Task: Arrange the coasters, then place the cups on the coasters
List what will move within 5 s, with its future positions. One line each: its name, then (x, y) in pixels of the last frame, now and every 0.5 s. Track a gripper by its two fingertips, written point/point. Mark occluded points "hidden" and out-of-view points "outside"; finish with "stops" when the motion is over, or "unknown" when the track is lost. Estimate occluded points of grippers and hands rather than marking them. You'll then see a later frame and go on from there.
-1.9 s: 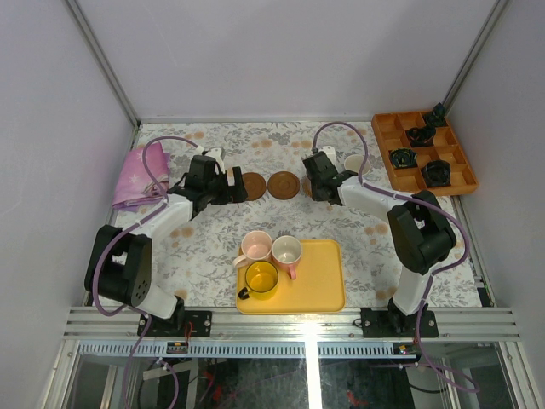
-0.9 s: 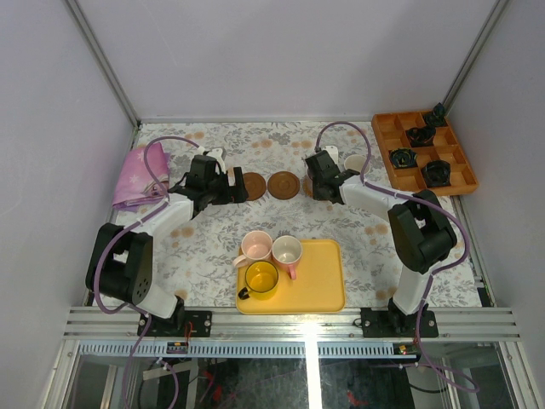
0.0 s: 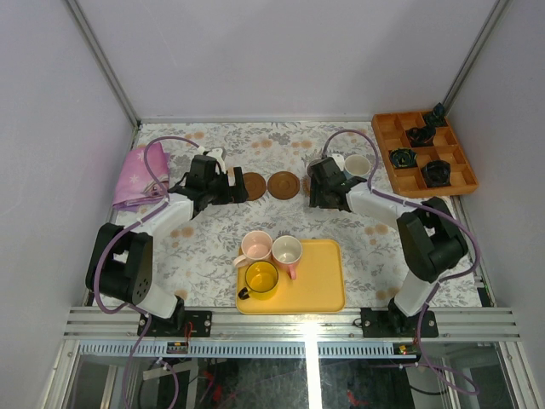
pink mug with white interior: (287, 254) (287, 254) (287, 254) (287, 254) (288, 254) (289, 253) (287, 242) (279, 209) hidden hidden hidden
robot's right gripper: (314, 202)/(330, 202) (295, 218)/(319, 213) (296, 255)/(322, 243) (291, 273)/(316, 258) (294, 274)/(315, 261) (296, 272)/(311, 262) (299, 266)/(301, 264) (289, 232)/(292, 231) (287, 193)/(291, 192) stops

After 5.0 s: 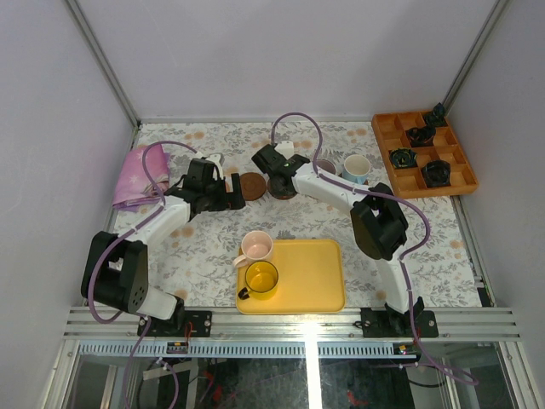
robot's left gripper: (218, 205)/(244, 203) (218, 206)/(244, 204) (218, 206)/(244, 204) (218, 207)/(244, 204) (218, 207)/(244, 204) (223, 188)/(249, 185) (221, 194)/(247, 192) (213, 213)/(241, 216) (213, 244)/(241, 240) (219, 260)/(240, 258) (229, 255)/(245, 255)
robot's right gripper: (284, 191)/(287, 191) (283, 191)/(286, 191) (281, 190)/(284, 190) (276, 190)/(288, 190) (279, 192)/(291, 192) (283, 182)/(298, 182) (296, 175)/(311, 175) (301, 174)/(317, 173) stops

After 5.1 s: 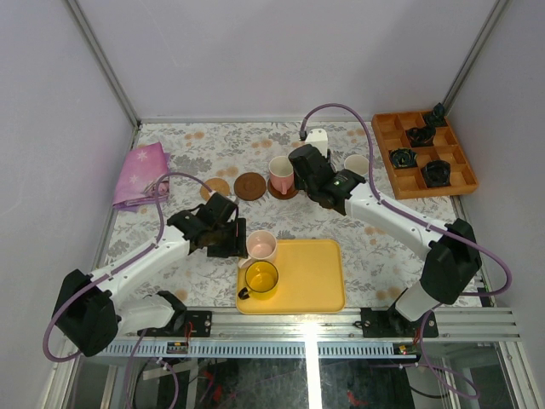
pale pink mug: (260, 248) (262, 248) (265, 248) (265, 248) (267, 247) (264, 243) (253, 218) (243, 183) (242, 171) (244, 173) (247, 176)
robot's left gripper: (229, 256)/(247, 256) (233, 255)/(252, 256) (234, 258)/(253, 259) (240, 262)/(256, 264) (249, 265)/(258, 267) (252, 262)/(255, 263) (246, 223)/(250, 224) (236, 193)/(240, 194) (236, 177)/(239, 178) (238, 181)/(242, 181) (241, 183)/(244, 183)

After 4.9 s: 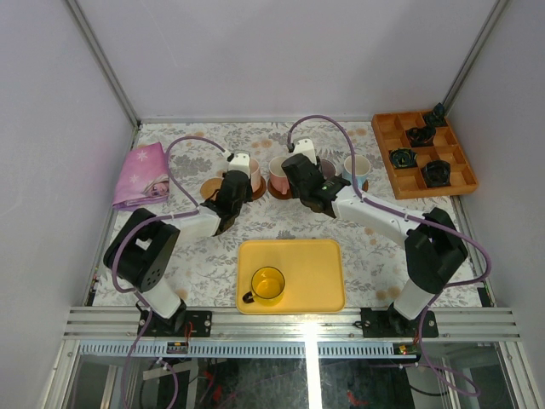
robot's left gripper: (241, 183)/(244, 183) (242, 183)/(246, 183) (235, 184)/(248, 184) (237, 186)/(249, 186) (242, 189)/(253, 189) (242, 190)/(255, 191) (225, 189)/(255, 191) (233, 226)/(262, 236) (236, 276)/(265, 290) (229, 289)/(258, 301) (246, 288)/(256, 293)
robot's right gripper: (299, 184)/(313, 181) (299, 186)/(313, 182) (299, 187)/(313, 184) (299, 188)/(313, 185) (298, 189)/(312, 185) (299, 191)/(313, 188) (303, 186)/(317, 183) (313, 188)/(333, 185) (313, 187)/(344, 184) (320, 189)/(351, 187) (320, 190)/(352, 189)

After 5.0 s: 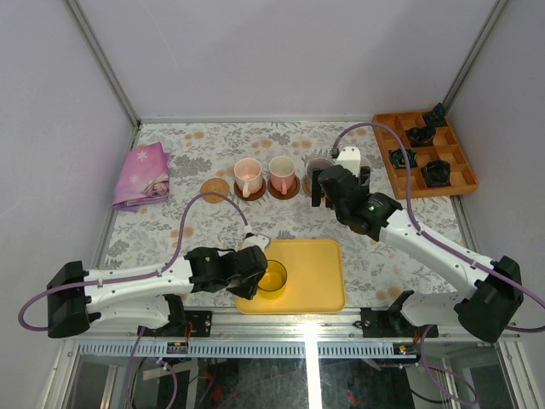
yellow mug with black handle: (269, 279) (275, 272) (278, 269) (279, 269) (276, 265) (262, 240) (209, 188) (199, 174) (205, 176) (210, 177) (212, 181)
robot's left gripper: (247, 287)/(255, 291) (247, 276)/(262, 285) (252, 271)/(267, 281) (261, 275)/(272, 284) (264, 277)/(266, 279) (252, 253)/(255, 255) (204, 203)/(207, 203) (198, 189)/(201, 188) (207, 185)/(210, 185) (208, 191)/(211, 190) (209, 192)/(212, 192)
robot's right gripper: (320, 190)/(352, 189) (320, 193)/(352, 193) (318, 195)/(349, 195) (319, 197)/(350, 197) (319, 198)/(350, 198) (320, 198)/(350, 198) (310, 183)/(342, 180) (343, 153)/(374, 157) (343, 154)/(374, 158) stops

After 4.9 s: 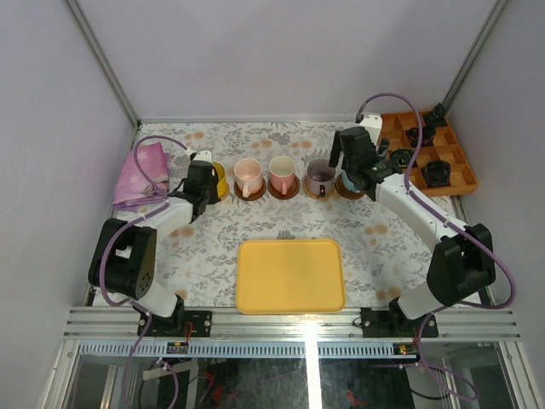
robot's left gripper: (209, 192)/(211, 192) (209, 193)/(212, 193) (202, 192)/(218, 190) (198, 192)/(216, 190) (195, 199)/(212, 197) (192, 199)/(210, 196) (190, 185)/(219, 181) (146, 165)/(178, 154) (122, 168)/(154, 151) (119, 171)/(152, 153) (119, 172)/(151, 153)
robot's right gripper: (341, 156)/(371, 161) (339, 157)/(369, 161) (339, 158)/(369, 163) (338, 158)/(367, 163) (338, 160)/(367, 165) (338, 162)/(367, 167) (343, 159)/(373, 165) (412, 149)/(441, 165) (431, 147)/(462, 166) stops

